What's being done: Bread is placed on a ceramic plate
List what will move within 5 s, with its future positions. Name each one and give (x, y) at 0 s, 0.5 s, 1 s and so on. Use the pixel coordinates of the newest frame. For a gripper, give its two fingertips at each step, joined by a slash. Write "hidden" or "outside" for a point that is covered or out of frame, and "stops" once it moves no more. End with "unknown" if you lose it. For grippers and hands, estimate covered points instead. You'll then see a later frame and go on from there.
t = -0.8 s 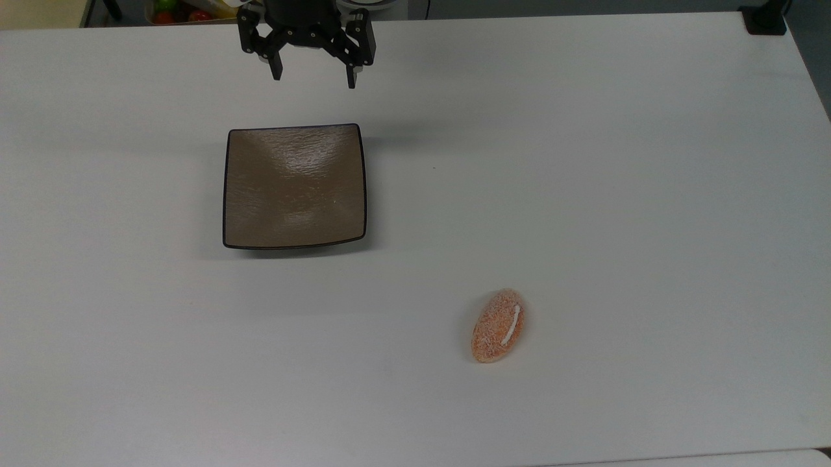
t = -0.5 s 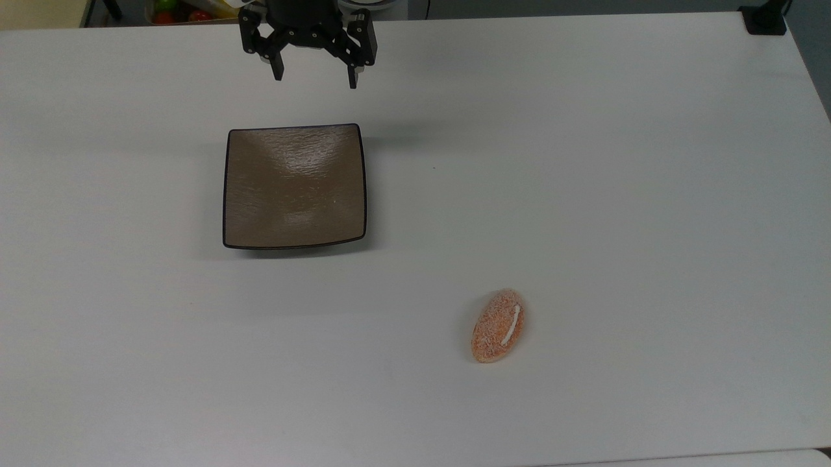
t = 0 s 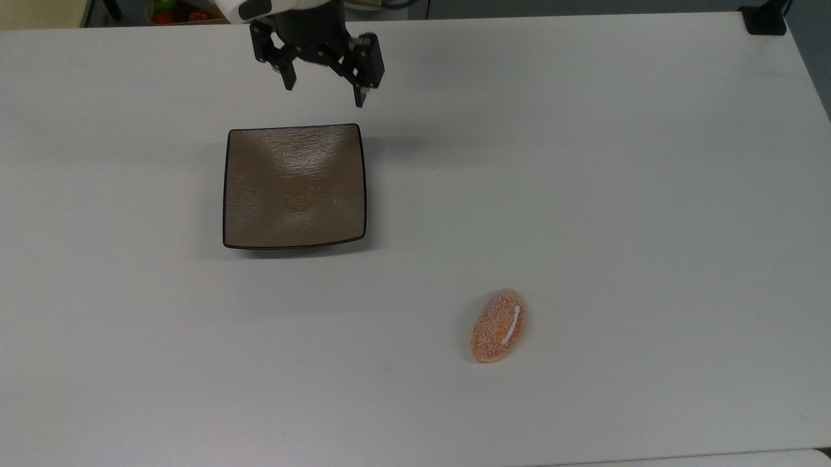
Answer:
sesame bread roll: (499, 326) (499, 326) (499, 326) (499, 326) (499, 326) (499, 326) (492, 324) (493, 322) (428, 267) (369, 222) (337, 196)
gripper: (295, 88)/(358, 104) (373, 152)/(431, 178) (447, 217)/(502, 246) (453, 255)/(504, 286) (456, 273)/(506, 303) (471, 296)/(524, 322) (480, 305)/(515, 322) (487, 309)/(514, 320) (433, 257)/(462, 268) (342, 198)/(371, 207) (329, 181)/(355, 189)

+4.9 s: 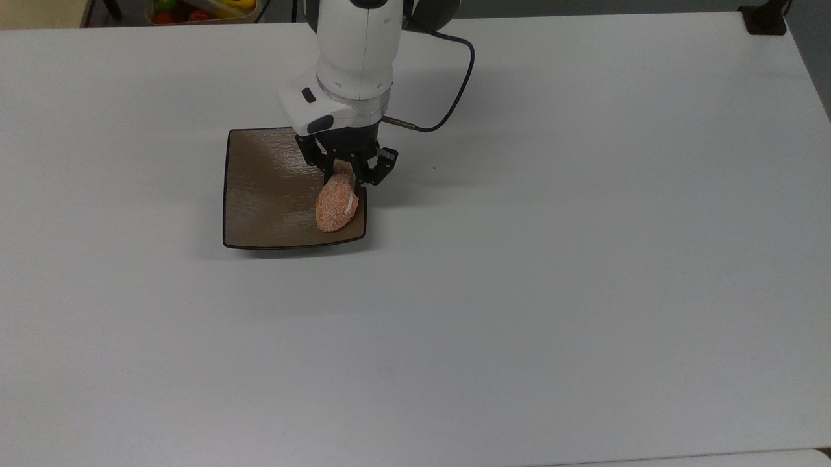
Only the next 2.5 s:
sesame bread roll: (338, 196) (330, 196) (320, 195) (308, 195) stops
gripper: (331, 182)/(357, 190) (324, 180)/(352, 189) (310, 178)/(350, 191) (300, 175)/(355, 193) (286, 130)/(347, 150) (289, 43)/(359, 54)

